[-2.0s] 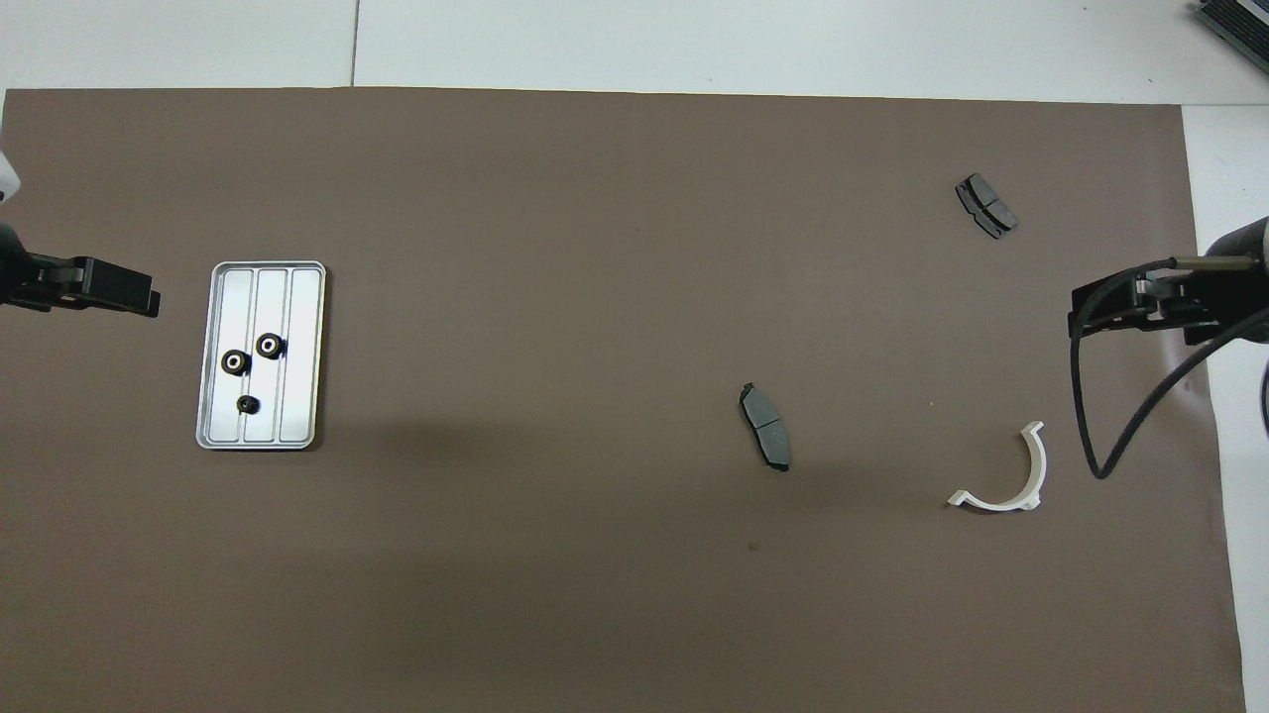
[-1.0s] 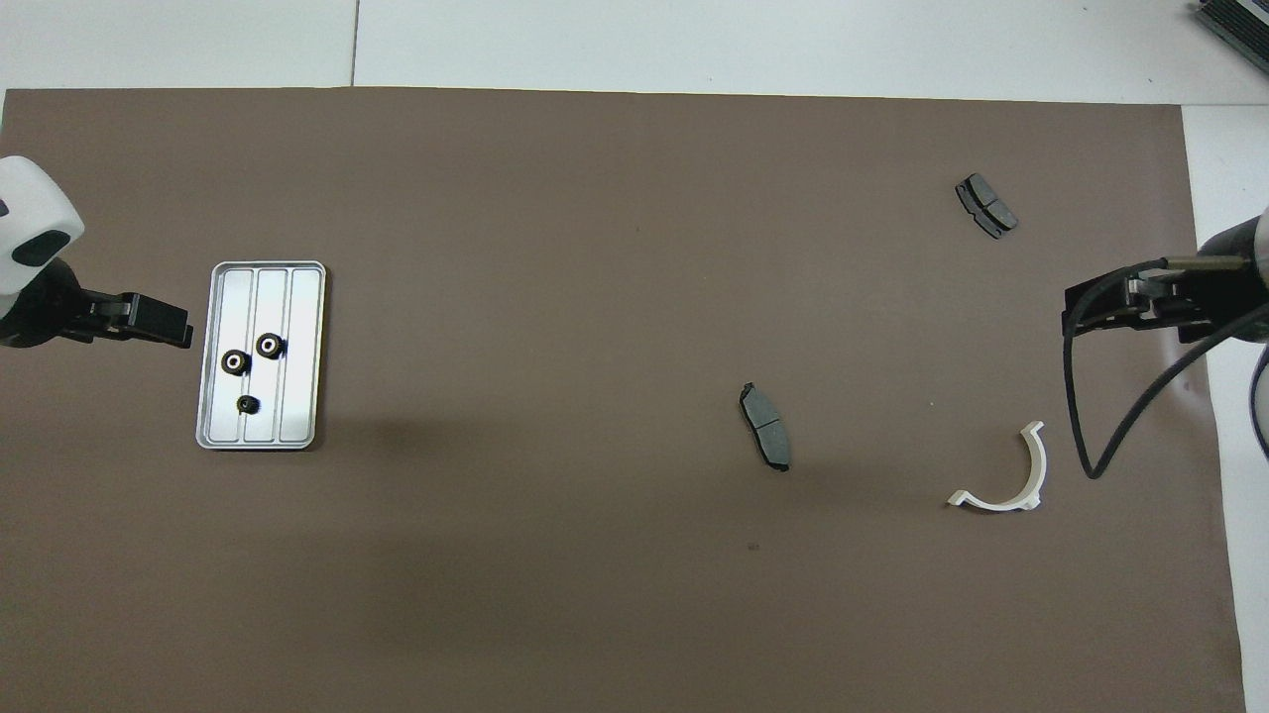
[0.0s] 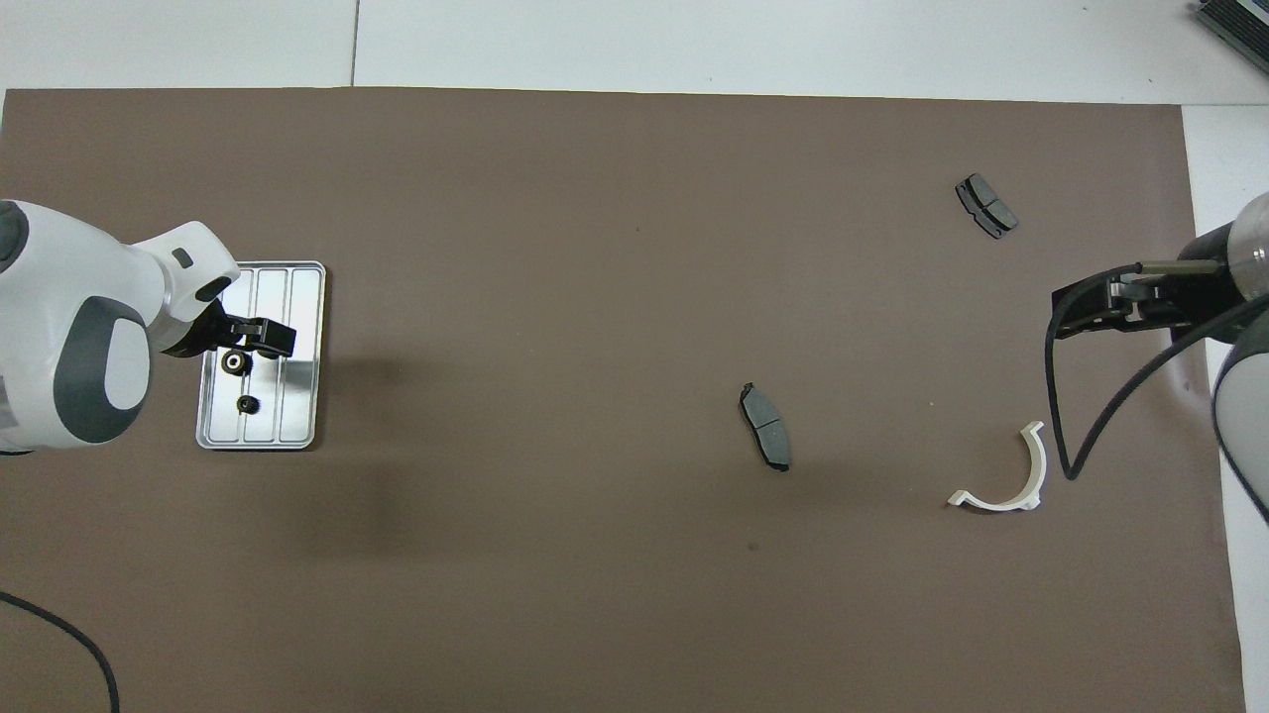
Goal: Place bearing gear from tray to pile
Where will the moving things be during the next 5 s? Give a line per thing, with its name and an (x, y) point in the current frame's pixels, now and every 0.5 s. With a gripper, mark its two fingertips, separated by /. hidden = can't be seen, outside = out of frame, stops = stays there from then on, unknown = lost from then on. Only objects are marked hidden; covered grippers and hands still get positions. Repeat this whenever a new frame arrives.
black bearing gear: (270, 345) (270, 345) (270, 345) (270, 345) (270, 345) (270, 343) (279, 332) (335, 312) (440, 327) hidden hidden
robot's left gripper: (281, 343)/(209, 338) (283, 339)/(231, 336) (284, 339)/(239, 337) (284, 338)/(240, 335) (282, 336)/(246, 334) (277, 335)/(252, 334) (279, 322)/(253, 321) (344, 302)/(318, 305) (461, 315)/(436, 323) (575, 327)/(550, 337) (635, 359)/(611, 368)
robot's right gripper: (1174, 329)/(1063, 325) (1184, 329)/(1072, 324) (1183, 330)/(1071, 324) (1182, 330)/(1070, 325) (1181, 330)/(1069, 325) (1181, 330)/(1069, 325) (1180, 331)/(1069, 325) (1180, 331)/(1069, 326) (1181, 331)/(1070, 326) (1172, 333)/(1060, 329) (1131, 326)/(1027, 323)

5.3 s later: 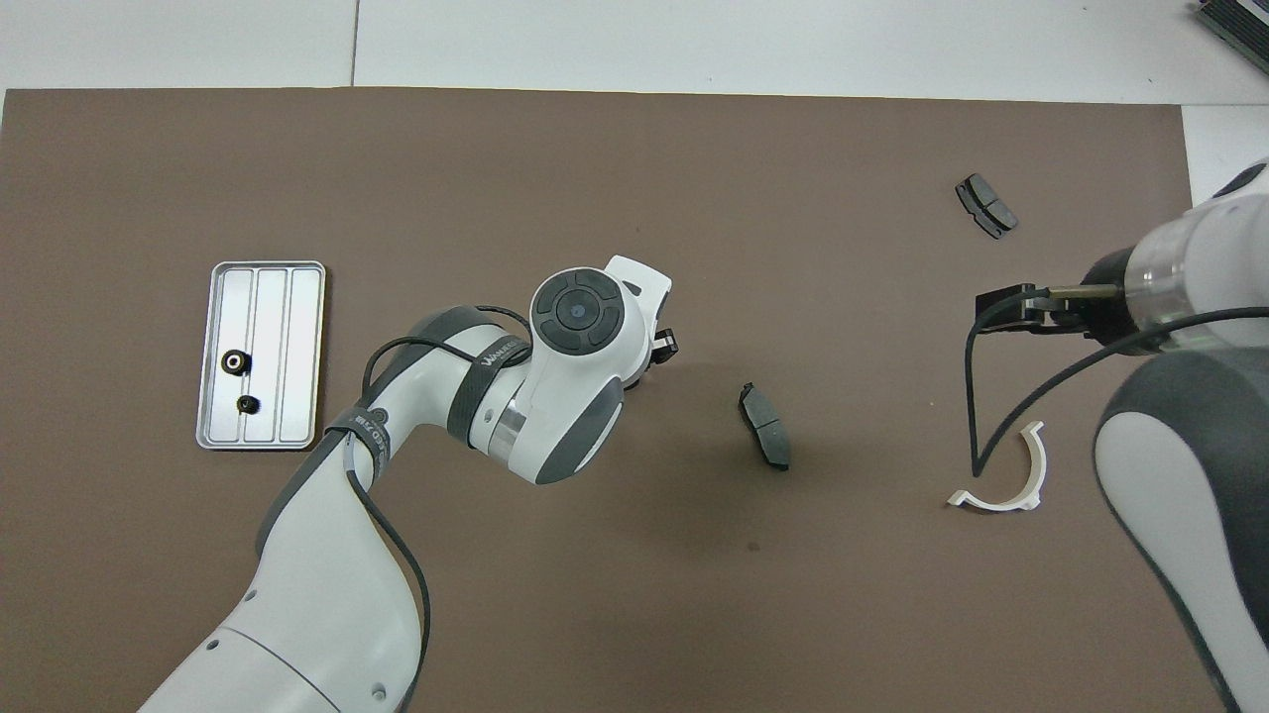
robot's left gripper: (637, 359)/(607, 370) (605, 316)/(543, 344) (445, 279)/(377, 300) (287, 310)/(221, 316) (263, 348)/(206, 353) (264, 340)/(209, 356) (259, 333)/(208, 352) (237, 336)/(190, 356) (243, 343)/(200, 362) (247, 347)/(209, 362) (248, 351)/(213, 365)
robot's right gripper: (1083, 324)/(984, 321) (904, 328)/(815, 320) (754, 356)/(672, 346) (694, 351)/(620, 345) (662, 359)/(594, 355) (658, 369)/(606, 367) (639, 368)/(615, 368) (683, 326)/(658, 323) (817, 293)/(791, 290) (897, 310)/(871, 309) (950, 339)/(925, 339)

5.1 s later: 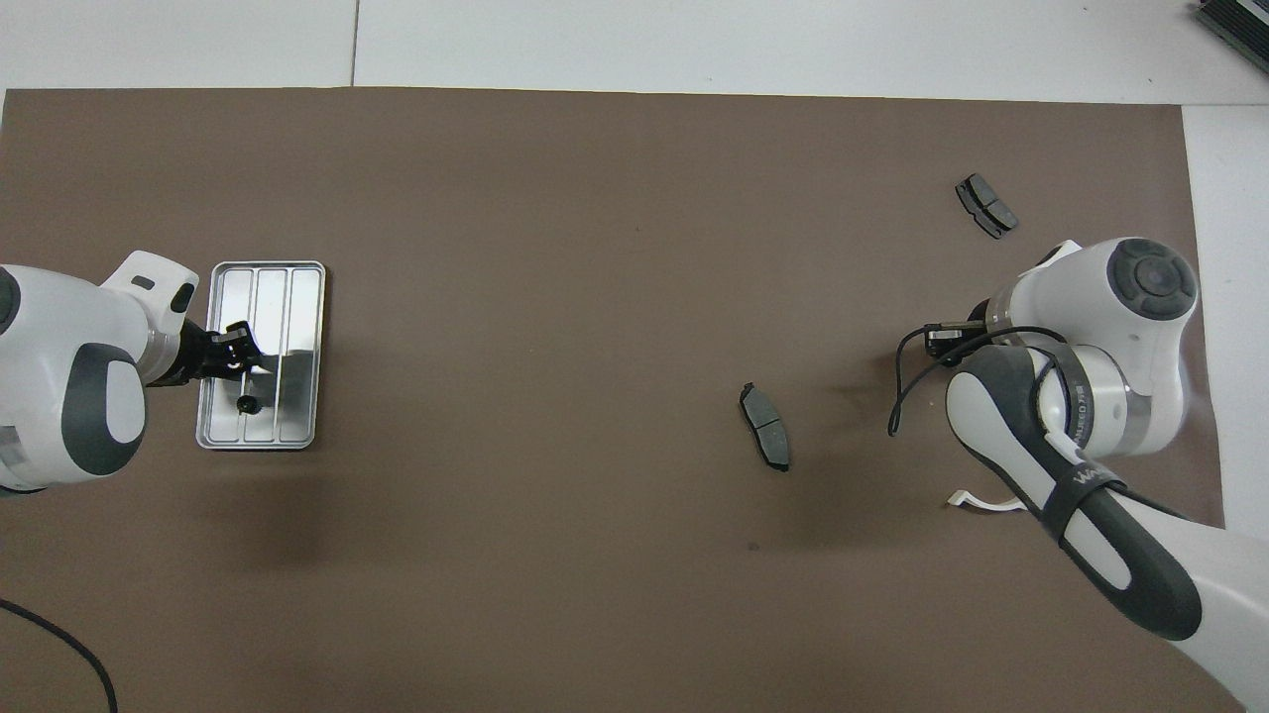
black bearing gear: (234, 362) (235, 361) (255, 334) (366, 324) hidden hidden (623, 382) (623, 382) (623, 382) hidden hidden
robot's left gripper: (246, 352)/(215, 365) (244, 353)/(219, 363) (265, 324)/(240, 334) (375, 309)/(351, 323) (519, 325)/(497, 341) (613, 355)/(591, 370) (632, 347)/(590, 375) (523, 303)/(467, 337) (355, 325)/(290, 342) (267, 377)/(208, 385) (253, 392)/(196, 400)
robot's right gripper: (961, 345)/(936, 345) (991, 349)/(932, 348) (1023, 299)/(949, 299) (1061, 288)/(980, 288) (1088, 303)/(1002, 303) (1054, 304)/(971, 302) (1010, 300)/(925, 293) (897, 311)/(814, 297) (776, 325)/(699, 311) (689, 357)/(618, 348) (655, 378)/(589, 372)

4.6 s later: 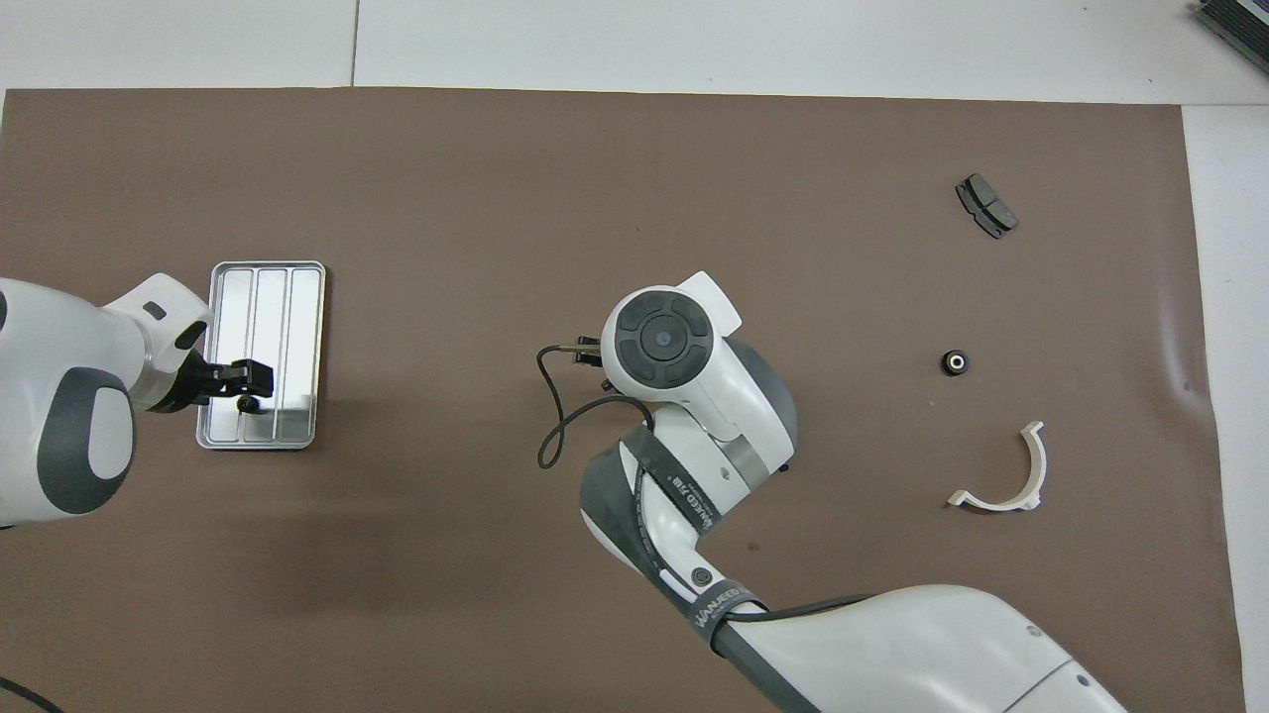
small black bearing gear: (248, 404) (248, 404) (248, 404) (248, 404) (248, 404) (248, 404) (245, 389) (290, 353) (426, 348) hidden hidden
robot's left gripper: (261, 382)/(202, 390) (253, 391)/(196, 399) (258, 390)/(208, 399) (261, 391)/(218, 399) (262, 395)/(222, 403) (256, 396)/(231, 401) (252, 392)/(233, 396) (278, 347)/(259, 352) (417, 346)/(399, 354) (569, 350)/(553, 360) (626, 389)/(605, 399)
robot's right gripper: (679, 363)/(609, 354) (654, 379)/(589, 373) (636, 377)/(610, 374) (662, 356)/(637, 352) (791, 377)/(765, 370) (855, 413)/(828, 408) (878, 419)/(836, 411) (907, 384)/(836, 368) (990, 315)/(905, 306) (1086, 286)/(984, 282) (1155, 301)/(1046, 297)

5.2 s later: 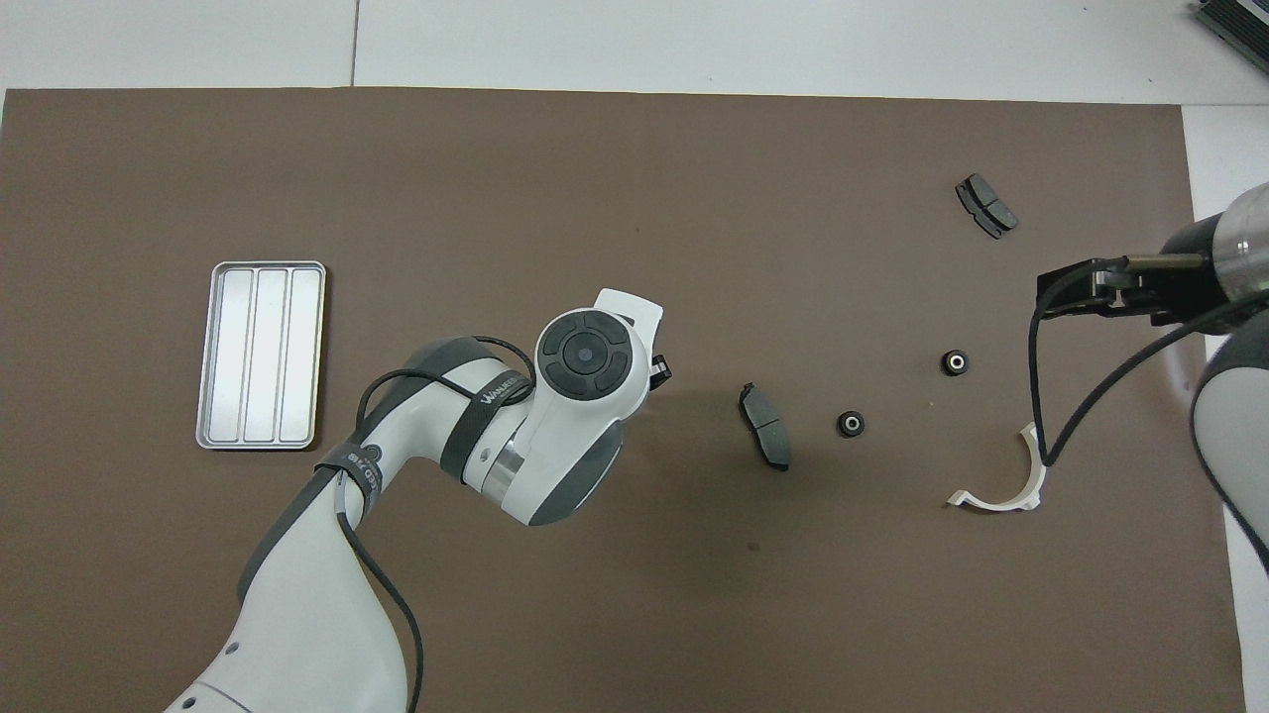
small black bearing gear: hidden (611, 408) (611, 408) (611, 408) (611, 408) hidden hidden hidden hidden hidden (857, 283)
robot's left gripper: (628, 387)/(601, 400) (544, 294)/(480, 332) (302, 285)/(214, 313) (94, 293)/outside (148, 276)/(46, 294) (212, 290)/(109, 296) (230, 307)/(126, 311) (229, 309)/(125, 312) (220, 307)/(116, 313) stops
robot's right gripper: (1154, 310)/(1046, 306) (1148, 319)/(1040, 315) (1027, 322)/(931, 324) (864, 331)/(783, 330) (735, 363)/(660, 363) (669, 394)/(602, 396) (641, 405)/(594, 407) (623, 400)/(605, 400) (660, 355)/(643, 354) (812, 277)/(794, 275) (869, 276)/(852, 274)

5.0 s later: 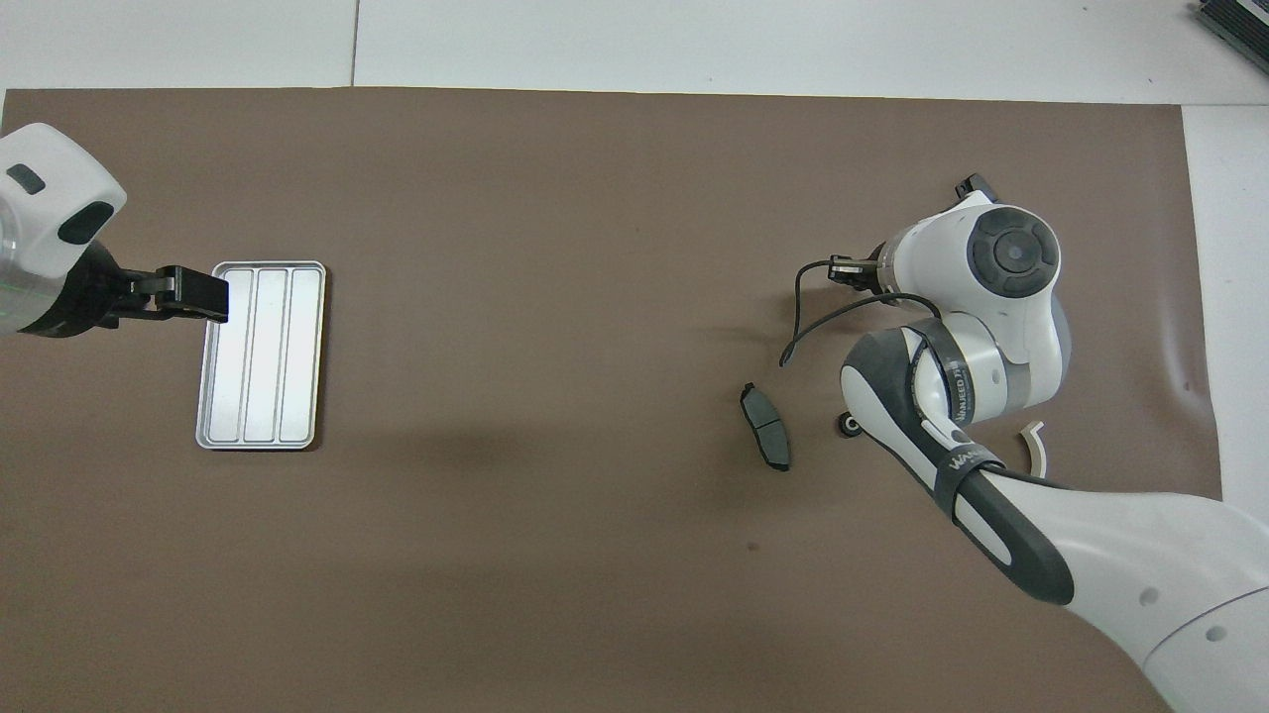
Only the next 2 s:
robot's left gripper: (212, 307)/(108, 313) (212, 307)/(108, 313) (200, 306)/(96, 314) (176, 309)/(74, 323) (179, 314)/(77, 328)
robot's right gripper: (870, 277)/(853, 275) (912, 265)/(845, 256) (1021, 279)/(934, 265) (1168, 308)/(1060, 293) (1205, 330)/(1092, 312)

